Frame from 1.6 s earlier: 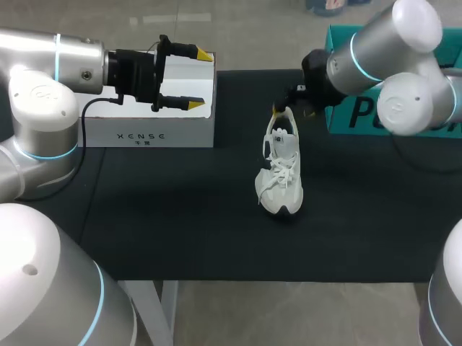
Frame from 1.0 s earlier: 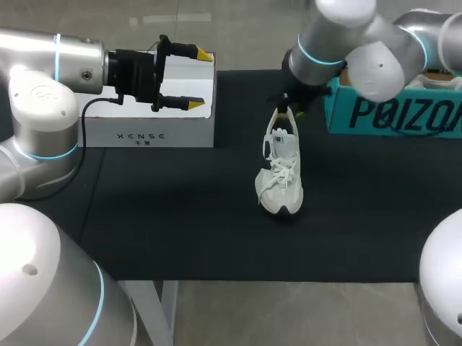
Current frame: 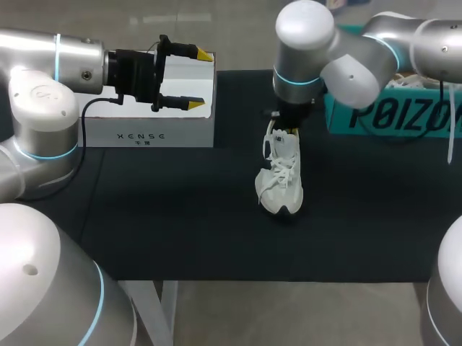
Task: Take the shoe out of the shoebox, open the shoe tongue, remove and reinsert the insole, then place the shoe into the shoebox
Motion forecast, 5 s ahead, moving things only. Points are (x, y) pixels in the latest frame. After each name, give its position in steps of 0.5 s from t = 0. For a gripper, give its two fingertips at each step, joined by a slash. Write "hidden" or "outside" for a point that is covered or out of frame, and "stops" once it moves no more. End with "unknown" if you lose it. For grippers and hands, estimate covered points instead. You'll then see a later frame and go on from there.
robot's right gripper: (289, 130)/(289, 130) (285, 140)/(285, 140) (292, 132)/(292, 132) (286, 143)/(286, 143) (283, 142)/(283, 142) (287, 129)/(287, 129) (280, 139)/(280, 139) (286, 132)/(286, 132) (285, 141)/(286, 141) (274, 142)/(295, 140) (266, 143)/(299, 141)

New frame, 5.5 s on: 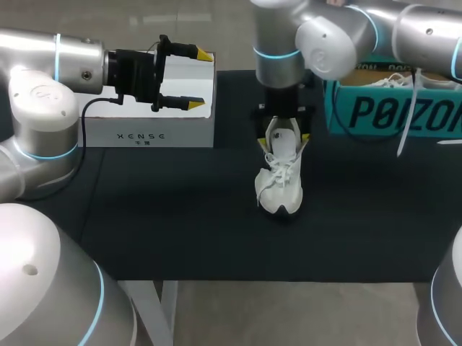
white sneaker: (281, 167) (280, 167) (280, 168) (280, 168) (280, 167) (280, 162) (282, 161) (285, 160) stops
robot's right gripper: (266, 144)/(300, 141) (264, 150)/(298, 146) (263, 156)/(297, 153) (269, 156)/(289, 156) (283, 153)/(284, 153) (282, 150)/(284, 150) (290, 142)/(291, 142) (286, 151)/(287, 151) (276, 141)/(301, 139) (281, 130)/(290, 129) (288, 135)/(288, 135)

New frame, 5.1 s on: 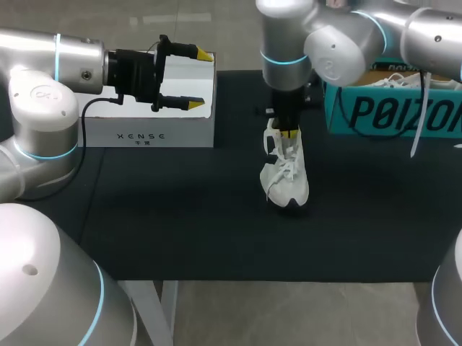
white sneaker: (286, 157) (286, 157) (286, 157) (286, 157) (285, 156) (281, 152) (278, 148) (275, 139) (275, 121) (281, 95) (293, 62)
robot's right gripper: (289, 136)/(289, 136) (277, 115)/(278, 115) (276, 112)/(277, 112) (286, 101)/(288, 92) (287, 104)/(286, 94) (284, 118)/(283, 106) (286, 112)/(286, 109) (285, 91)/(286, 88) (290, 64)/(290, 61) (313, 39)/(315, 37) (347, 4)/(349, 1)

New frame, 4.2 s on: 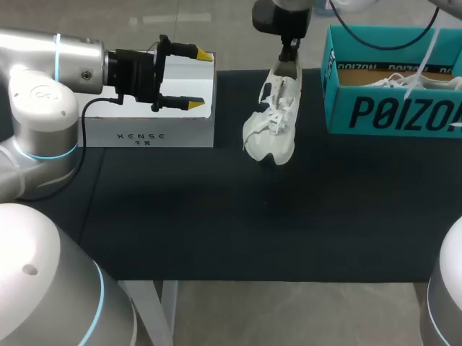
white sneaker: (274, 114) (286, 82) (298, 50) (320, 24) (348, 3) (368, 5) (385, 10) (396, 23) (404, 35) (403, 46) (402, 57)
robot's right gripper: (291, 62)/(291, 59) (338, 13)/(340, 10) (345, 4)/(348, 2) outside outside outside outside (455, 12)/(459, 11) (459, 24)/outside (460, 40)/outside (453, 51)/(457, 50)

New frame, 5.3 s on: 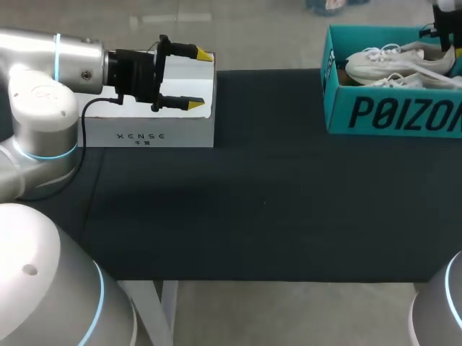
robot's left gripper: (211, 62)/(204, 100) (211, 62)/(204, 100) (211, 62)/(204, 100) (211, 62)/(204, 100) (211, 62)/(204, 100) (211, 62)/(204, 100) (211, 62)/(204, 100) (211, 62)/(204, 100) (206, 39)/(207, 82) (199, 32)/(213, 70) (189, 16)/(214, 41)
robot's right gripper: (452, 57)/(455, 56) (454, 50)/(457, 50) (454, 51)/(457, 51) (451, 59)/(454, 58) (447, 62)/(456, 60) (432, 62)/outside (437, 52)/outside (435, 52)/outside (441, 65)/outside (433, 78)/outside (433, 84)/outside

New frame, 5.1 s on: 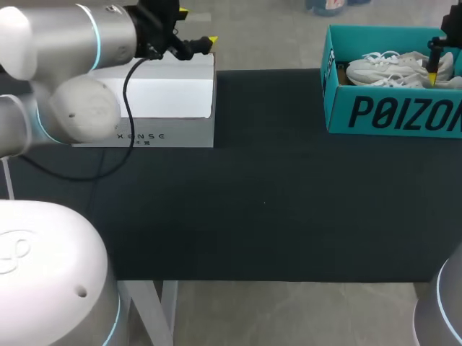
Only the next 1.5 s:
robot's left gripper: (188, 18)/(215, 40) (187, 38)/(219, 43) (184, 38)/(217, 25) (176, 32)/(210, 15)
robot's right gripper: (433, 85)/outside (434, 86)/outside (436, 90)/outside (444, 78)/outside

